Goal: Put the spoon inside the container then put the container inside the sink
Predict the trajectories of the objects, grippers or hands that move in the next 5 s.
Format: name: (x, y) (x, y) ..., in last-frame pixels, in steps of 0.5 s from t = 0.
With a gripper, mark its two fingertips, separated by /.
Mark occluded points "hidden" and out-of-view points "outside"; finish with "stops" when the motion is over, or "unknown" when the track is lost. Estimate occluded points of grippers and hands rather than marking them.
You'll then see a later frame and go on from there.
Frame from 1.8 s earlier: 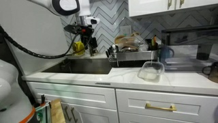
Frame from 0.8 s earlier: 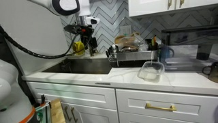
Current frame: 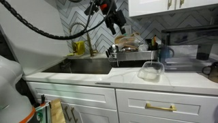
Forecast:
green plastic spoon: (153, 45) (153, 45) (153, 45) (153, 45) (153, 45) (153, 45) (153, 45) (153, 45) (154, 40) (150, 41) (144, 53)
gripper: (124, 34)/(115, 35) (140, 26)/(129, 29) (143, 29)/(133, 31) (151, 32)/(140, 32) (153, 35)/(143, 34) (154, 40)/(146, 38) (153, 42)/(149, 41) (152, 42)/(152, 42) (153, 37)/(152, 37) (150, 31)/(150, 31) (143, 44)/(143, 44)

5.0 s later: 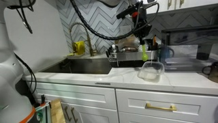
green plastic spoon: (144, 53) (146, 62) (151, 68) (155, 74) (155, 74) (155, 74) (155, 74) (151, 76) (141, 64) (126, 48) (108, 36)
clear plastic container: (151, 71) (151, 71) (151, 72) (151, 72) (151, 72) (151, 72) (151, 72) (150, 73) (140, 62) (126, 47) (106, 33)
gripper: (143, 44)/(143, 44) (145, 53)/(145, 53) (152, 56)/(146, 56) (156, 54)/(143, 54) (154, 55)/(142, 55) (153, 59)/(140, 59) (149, 65)/(139, 63) (146, 69)/(143, 68) (141, 63)/(140, 63) (121, 44)/(120, 44) (101, 30)/(100, 30)

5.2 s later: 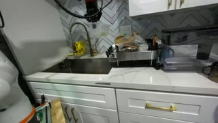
green plastic spoon: (102, 33) (101, 33) (100, 32) (92, 32) (91, 32) (91, 33) (91, 48) (91, 62) (93, 68) (94, 69) (97, 72)
clear plastic container: (99, 29) (98, 29) (97, 28) (90, 29) (89, 29) (90, 30) (90, 45) (91, 60) (92, 67) (93, 68) (96, 71)
gripper: (96, 29)/(95, 29) (95, 29)/(94, 29) (94, 28)/(93, 29) (85, 28)/(84, 28) (85, 28)/(84, 28) (85, 28)/(84, 29) (88, 46)/(87, 46) (88, 57)/(87, 57) (89, 64)/(89, 64) (90, 65)/(89, 64) (92, 69)/(92, 69)

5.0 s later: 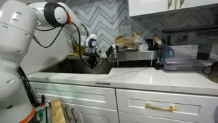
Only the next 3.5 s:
clear plastic container: (96, 71) (98, 73) (100, 75) (100, 78) stops
gripper: (92, 69)/(92, 69) (95, 71)/(95, 71) (97, 73)/(96, 73) (98, 75)/(97, 75) (99, 71)/(94, 70) (96, 62)/(91, 62) (95, 56)/(91, 56) (95, 55)/(91, 55)

